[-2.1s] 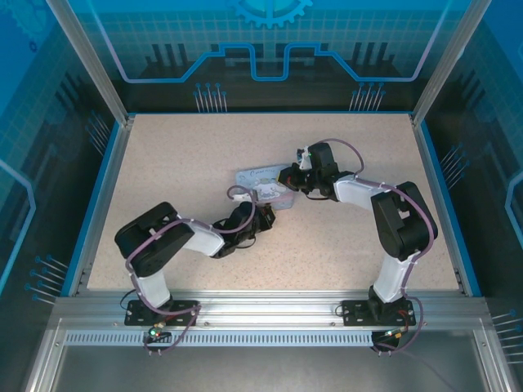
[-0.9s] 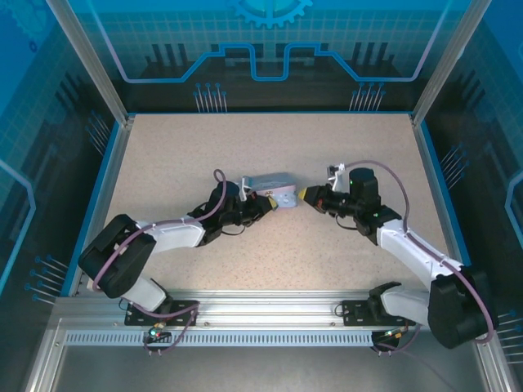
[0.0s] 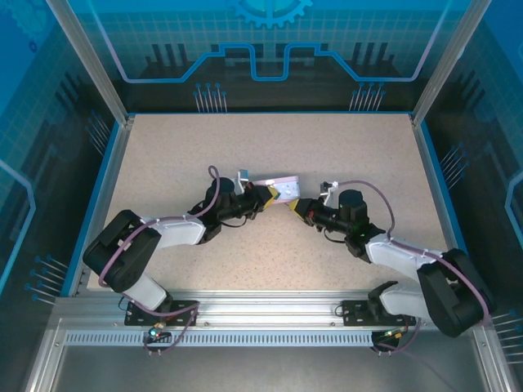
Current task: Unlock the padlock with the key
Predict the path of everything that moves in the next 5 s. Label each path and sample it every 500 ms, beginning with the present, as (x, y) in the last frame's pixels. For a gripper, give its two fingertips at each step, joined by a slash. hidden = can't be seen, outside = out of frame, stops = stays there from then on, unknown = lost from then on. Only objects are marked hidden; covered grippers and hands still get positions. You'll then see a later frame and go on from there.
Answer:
robot's right gripper: (291, 205)/(291, 205) (289, 201)/(289, 201) (288, 198)/(288, 198) (287, 198)/(287, 198) (285, 199)/(285, 200) (286, 198)/(286, 198) stops

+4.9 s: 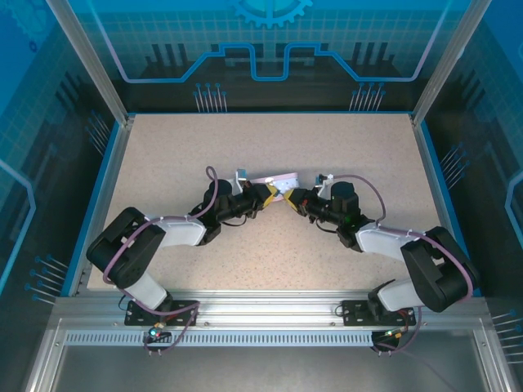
blue and pink cartoon tin box: (270, 189) (270, 188) (269, 187) (267, 186) (266, 185) (265, 184) (264, 184) stops
robot's right gripper: (286, 195)/(286, 195) (284, 196)/(284, 196) (283, 193)/(283, 193) (281, 190)/(281, 190) (279, 188)/(279, 189) (280, 187)/(280, 187) (279, 187)/(279, 188) (278, 186)/(278, 186) (278, 186)/(278, 187) (277, 187)/(277, 188) (277, 191)/(277, 191)

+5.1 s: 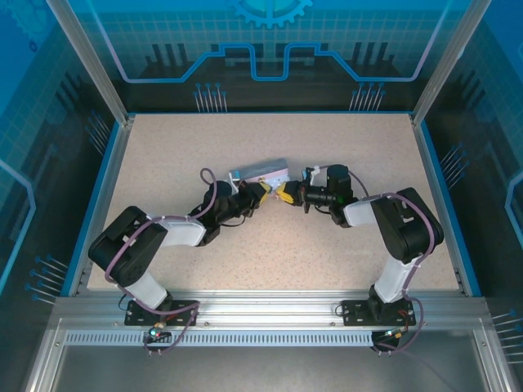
robot's right gripper: (277, 191)/(277, 192) (277, 191)/(277, 191) (278, 191)/(278, 191) (277, 190)/(277, 191) (275, 195)/(275, 196) (273, 194)/(273, 195) (274, 193)/(274, 193) (274, 198)/(274, 198) (275, 199)/(275, 199) (277, 200)/(277, 200) (278, 206)/(278, 206)

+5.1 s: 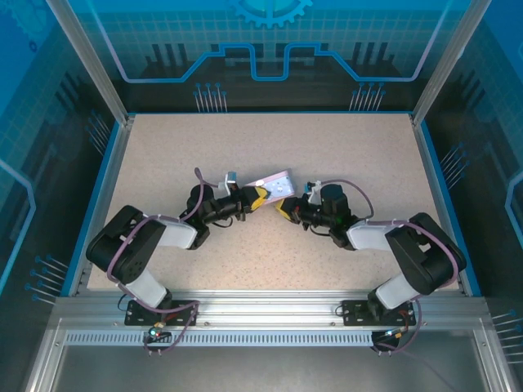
blue and pink cartoon tin box: (266, 189) (266, 189) (265, 189) (264, 189) (263, 189) (262, 189) (262, 189) (259, 186) (255, 183) (253, 182) (250, 181)
small blue padlock: (267, 194) (267, 194) (266, 194) (266, 194) (265, 193) (265, 193) (265, 193) (262, 190) (258, 188) stops
small silver key on a ring: (275, 198) (275, 198) (274, 198) (273, 197) (272, 196) (271, 195) (271, 195) (267, 193) (262, 191) (261, 192) (259, 194)
robot's left gripper: (265, 195)/(265, 194) (265, 194)/(265, 194) (265, 195)/(265, 194) (264, 194)/(265, 194) (264, 194)/(264, 193) (263, 192)/(263, 192) (263, 192)/(263, 191) (261, 191)/(261, 190) (258, 188)/(258, 188) stops
robot's right gripper: (277, 206)/(277, 206) (282, 200)/(282, 200) (279, 198)/(279, 198) (276, 196)/(276, 196) (276, 195)/(276, 195) (274, 194)/(274, 194) (272, 194)/(272, 195) (270, 192)/(270, 192) (266, 189)/(267, 190) (261, 186)/(262, 186) (260, 186)/(262, 189)

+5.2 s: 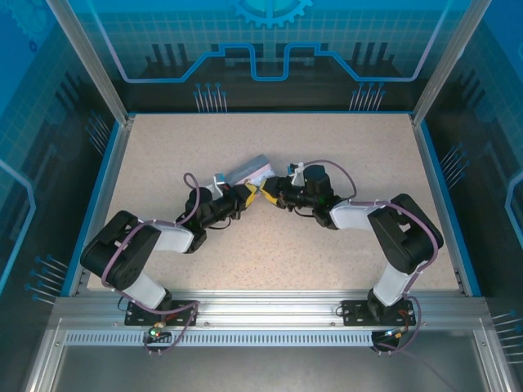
blue and pink cartoon tin box: (249, 180) (252, 182) (256, 184) (260, 185) (260, 187) (261, 187) (261, 187) (261, 188) stops
small blue padlock: (254, 190) (257, 193) (261, 196) (265, 198) (266, 199) (266, 199) (266, 199) (266, 199) (266, 202) (266, 207) (265, 211)
small silver key on a ring: (258, 194) (262, 197) (266, 201) (270, 204) (270, 205) (270, 206) hidden hidden hidden hidden (270, 221)
robot's left gripper: (255, 191)/(255, 191) (259, 196)/(259, 196) (260, 199)/(260, 198) (264, 199)/(264, 199) (265, 200)/(265, 199) (265, 201)/(266, 200) (265, 201)/(266, 200) (265, 200)/(266, 200) (266, 201)/(266, 200) (259, 215)/(268, 207) (250, 220)/(266, 208)
robot's right gripper: (260, 187)/(263, 192) (265, 187)/(268, 192) (276, 190)/(286, 198) (275, 202)/(286, 195) (269, 213)/(279, 202) (268, 213)/(277, 203) (268, 209)/(275, 201) (270, 205)/(272, 204) (278, 200)/(286, 193) (280, 200)/(290, 198) (269, 209)/(280, 209)

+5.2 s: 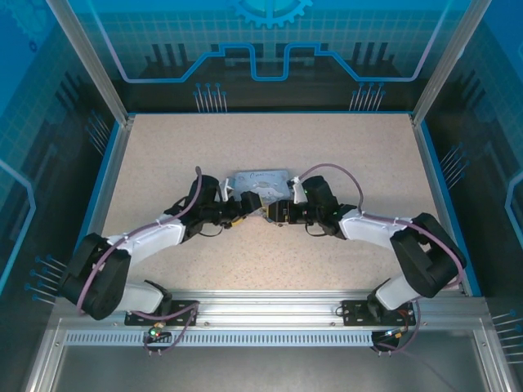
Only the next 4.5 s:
robot's left gripper: (245, 216)/(262, 205) (232, 207)/(250, 195) (235, 204)/(253, 191) (234, 199)/(252, 187) (229, 195)/(246, 183) stops
robot's right gripper: (268, 212)/(279, 212) (266, 208)/(278, 209) (266, 205)/(277, 206) (274, 208)/(286, 208) (277, 213)/(289, 213) (278, 218)/(288, 217) (269, 217)/(279, 216) (266, 216)/(275, 215) stops

